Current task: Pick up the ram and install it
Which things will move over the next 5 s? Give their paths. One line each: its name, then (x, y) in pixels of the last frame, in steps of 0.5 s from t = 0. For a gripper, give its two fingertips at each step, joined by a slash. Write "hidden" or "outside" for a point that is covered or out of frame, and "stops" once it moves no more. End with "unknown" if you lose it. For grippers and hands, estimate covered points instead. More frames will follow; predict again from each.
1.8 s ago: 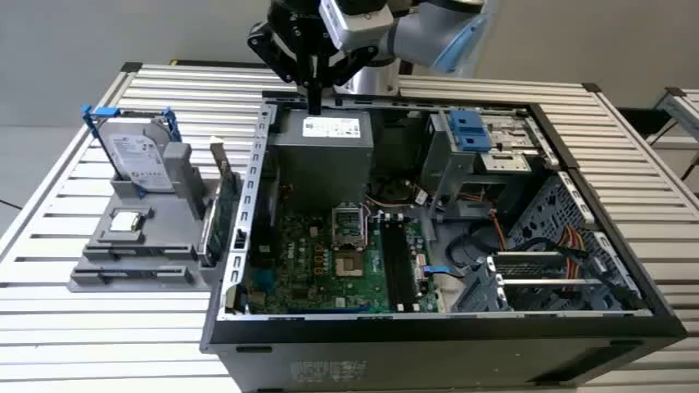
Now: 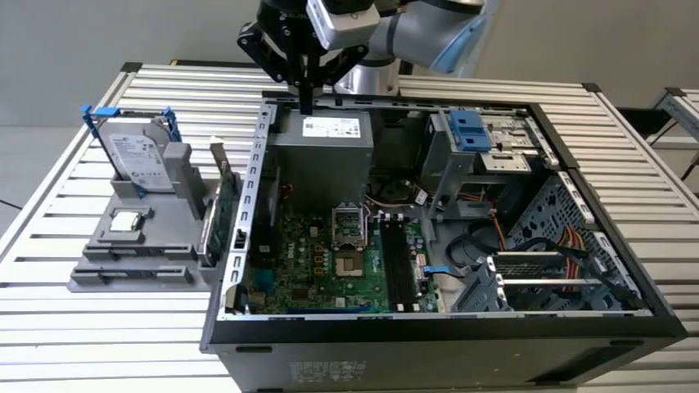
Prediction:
gripper: (308, 110)/(308, 110) (304, 110)/(304, 110) (303, 110)/(303, 110) (301, 110)/(301, 110) (296, 109)/(296, 109) (288, 109)/(288, 109) (280, 109)/(280, 109) (273, 109)/(273, 109) (267, 109)/(267, 109) (259, 108)/(259, 108) (252, 108)/(252, 108)

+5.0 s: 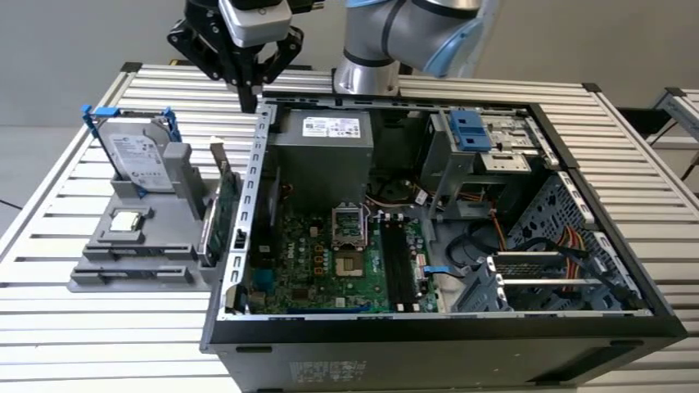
gripper: (252, 108)/(252, 108) (244, 108)/(244, 108) (236, 108)/(236, 108) (228, 107)/(228, 107) (221, 107)/(221, 107) (215, 107)/(215, 107) (207, 107)/(207, 107) (199, 106)/(199, 106) (189, 106)/(189, 106) (180, 106)/(180, 106) (171, 106)/(171, 106)

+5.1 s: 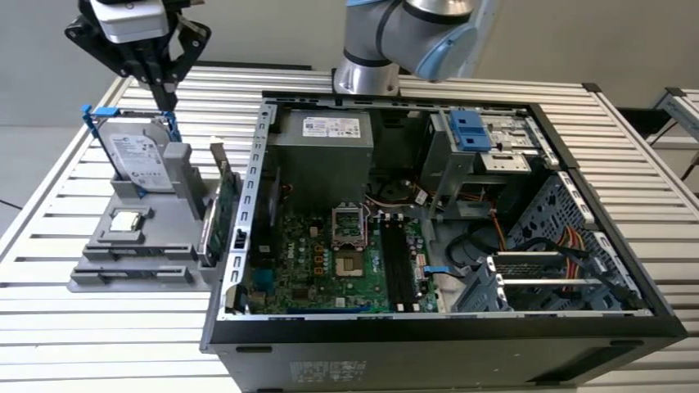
gripper: (170, 106)/(170, 106) (161, 105)/(161, 105) (152, 105)/(152, 105) (143, 105)/(143, 105) (134, 104)/(134, 104) (126, 104)/(126, 104) (117, 104)/(117, 104) (108, 104)/(108, 104) (101, 103)/(101, 103) stops

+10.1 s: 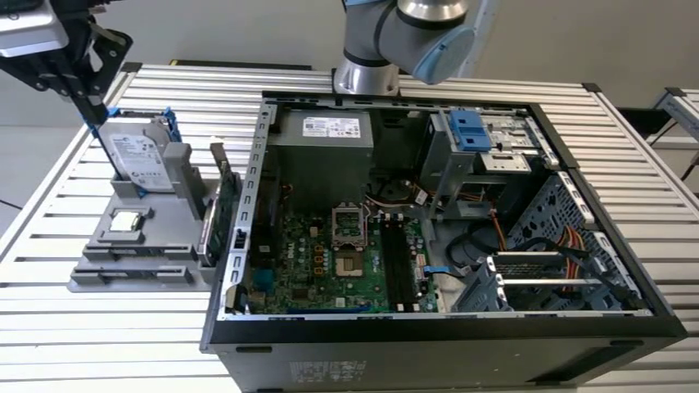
gripper: (98, 118)/(98, 118) (97, 120)/(97, 120) (96, 123)/(96, 123) (94, 125)/(94, 125) (93, 128)/(93, 128) (91, 131)/(91, 131) (89, 134)/(89, 134) (87, 137)/(87, 137) (86, 139)/(86, 139) (84, 142)/(84, 142) (83, 145)/(83, 145)

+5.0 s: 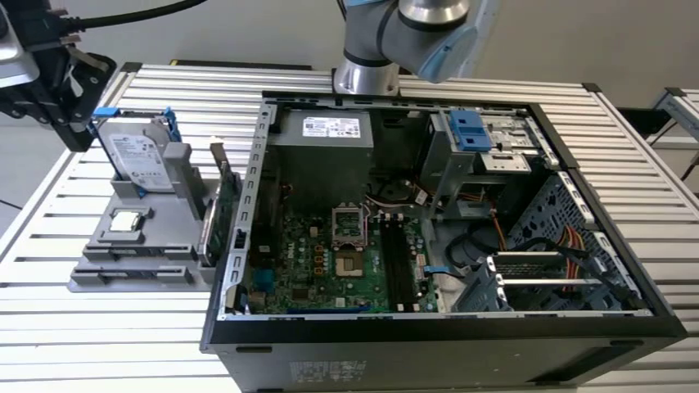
gripper: (83, 145)/(83, 145) (81, 148)/(81, 148) (79, 151)/(79, 151) (77, 153)/(77, 153) (76, 156)/(76, 156) stops

